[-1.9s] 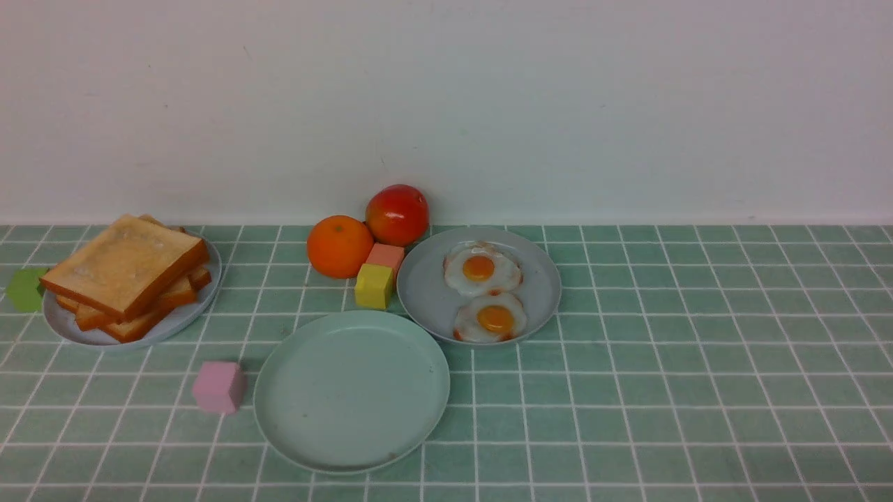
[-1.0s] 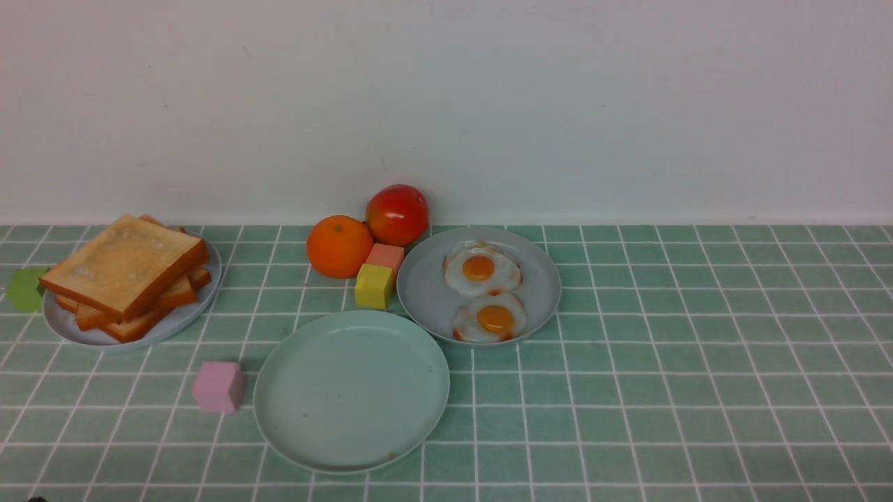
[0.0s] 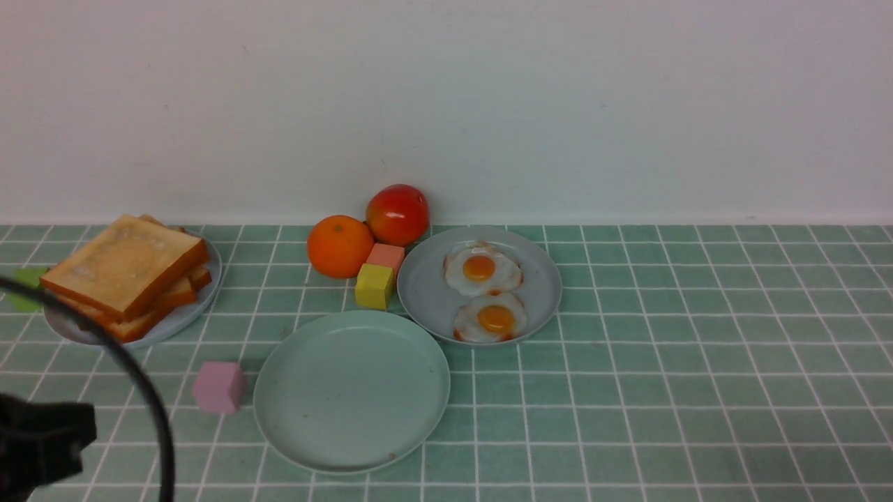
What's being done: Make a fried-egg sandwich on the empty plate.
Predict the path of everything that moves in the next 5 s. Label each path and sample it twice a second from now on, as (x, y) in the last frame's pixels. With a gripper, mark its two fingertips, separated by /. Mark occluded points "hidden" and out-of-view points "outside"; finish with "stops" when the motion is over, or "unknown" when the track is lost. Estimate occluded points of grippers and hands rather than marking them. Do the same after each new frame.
toast slice: (124, 265) (124, 265) (124, 265) (121, 268) (157, 277) (269, 306) (342, 340) (354, 378) (354, 390) stops
robot's left gripper: (56, 430)/(83, 428) (161, 311)/(162, 311) (127, 256)/(133, 256) (120, 266)/(164, 287) (120, 270)/(146, 282) (188, 245)/(197, 249) (375, 338)/(381, 347) (371, 383)/(376, 392) (359, 372)/(398, 428) (377, 328)/(408, 347) (265, 345)/(265, 345)
robot's right gripper: outside outside outside outside outside outside outside outside outside (825, 396)/(860, 377) (625, 319)/(652, 312)

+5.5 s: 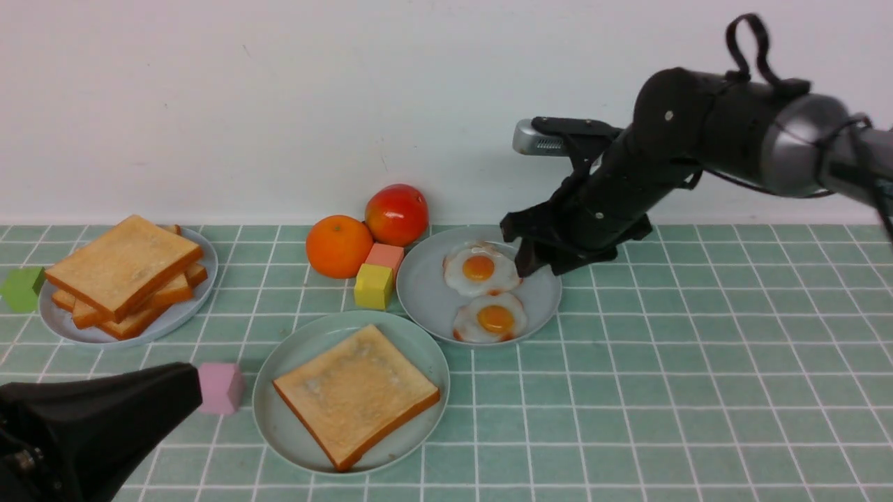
fried egg: (481, 269) (481, 269) (480, 269) (457, 284) (405, 321) (372, 349) (365, 363) (359, 377) (356, 385) stops
robot's left gripper: (189, 383)/(190, 383) (189, 376)/(189, 376) (189, 376)/(189, 376) (188, 376)/(189, 377) (145, 420)/(147, 420) (137, 430)/(141, 431) (137, 432)/(143, 434) (145, 454)/(151, 456) (304, 441)/(305, 441) (201, 289)/(201, 289) (125, 257)/(154, 275)
robot's right gripper: (520, 268)/(552, 266) (498, 270)/(530, 280) (490, 270)/(521, 283) (500, 272)/(507, 275) (508, 240)/(513, 241) (385, 343)/(390, 346) (371, 364)/(405, 387) (503, 311)/(515, 309) (740, 229)/(744, 227) (792, 207)/(797, 205) outside

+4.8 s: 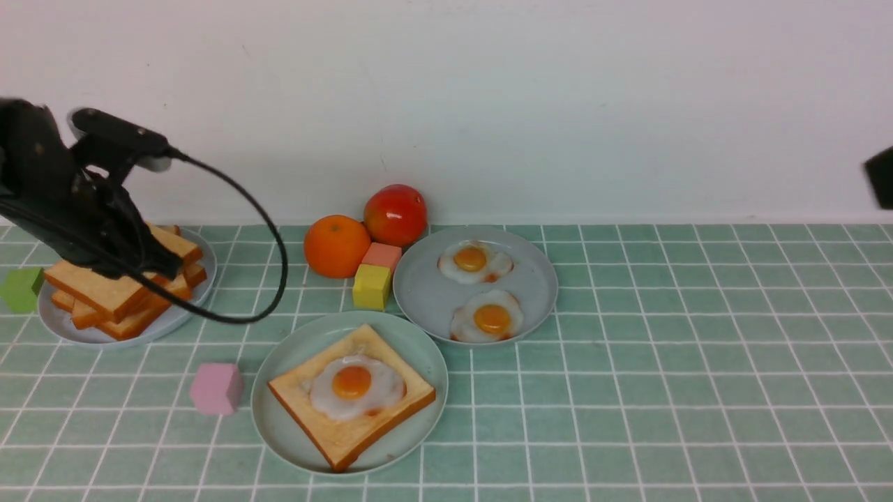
toast slice: (124, 265) (121, 266) (186, 290) (250, 314) (311, 341) (357, 381) stops
robot's left gripper: (134, 262)/(144, 266) (126, 282)/(159, 301) (129, 287)/(144, 295) (94, 234)/(107, 239) (342, 372)/(350, 385) (364, 398)/(371, 409) (364, 395)/(389, 426) (336, 313)/(366, 327) (82, 459)/(82, 459) outside outside
robot's right gripper: (882, 177)/(889, 174) outside outside outside outside outside outside outside outside (877, 417)/(890, 411) outside

